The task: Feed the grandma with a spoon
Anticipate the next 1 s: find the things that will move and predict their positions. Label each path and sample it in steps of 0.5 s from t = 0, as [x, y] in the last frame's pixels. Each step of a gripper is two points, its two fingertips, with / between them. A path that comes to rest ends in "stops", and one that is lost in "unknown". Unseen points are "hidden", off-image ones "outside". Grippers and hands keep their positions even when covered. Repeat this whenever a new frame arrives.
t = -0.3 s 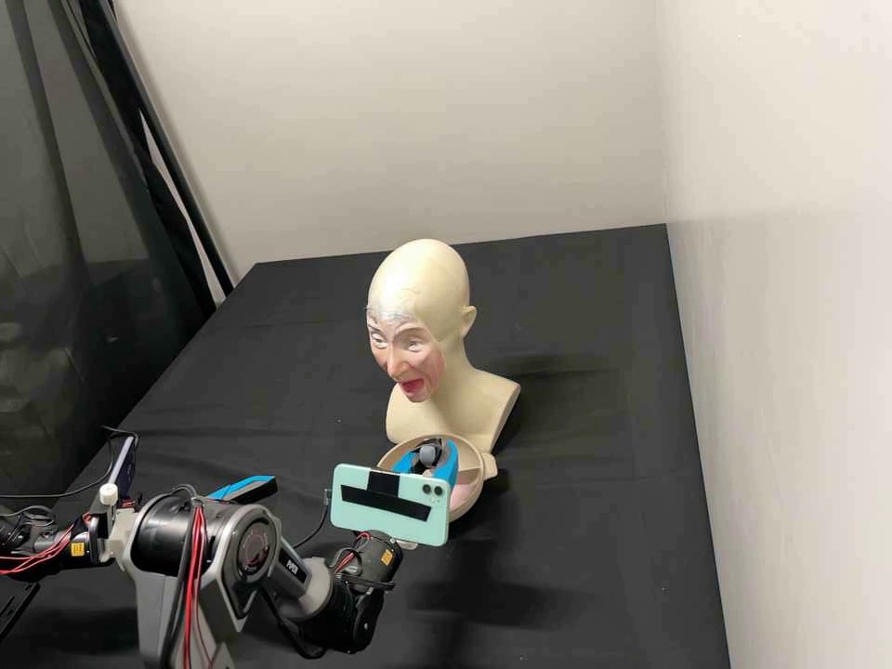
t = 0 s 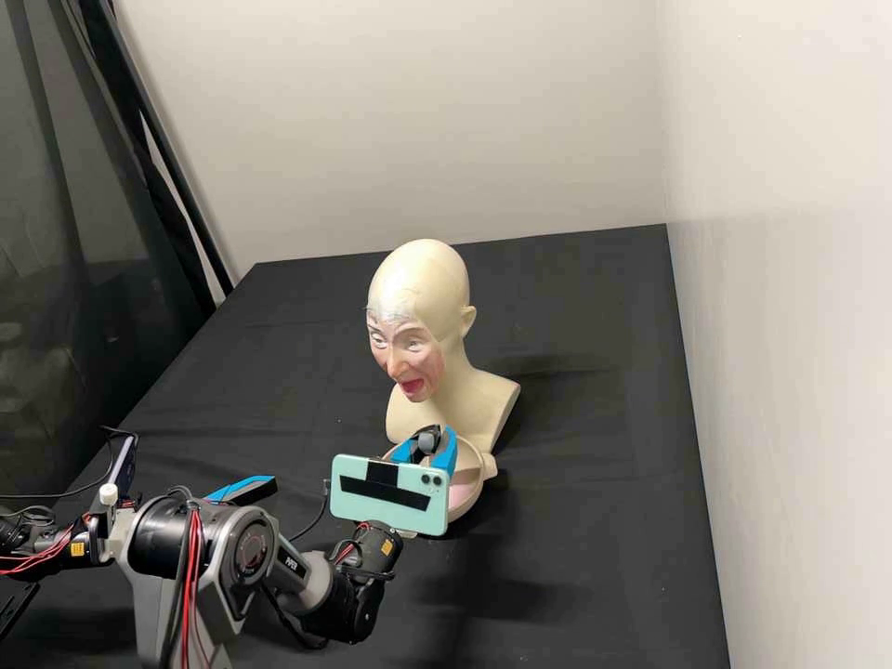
small spoon with gray handle: [428, 440] [408, 408] [401, 389]
right blue gripper: [422, 432]/[442, 433] [404, 400]/[422, 401] [396, 380]/[415, 382]

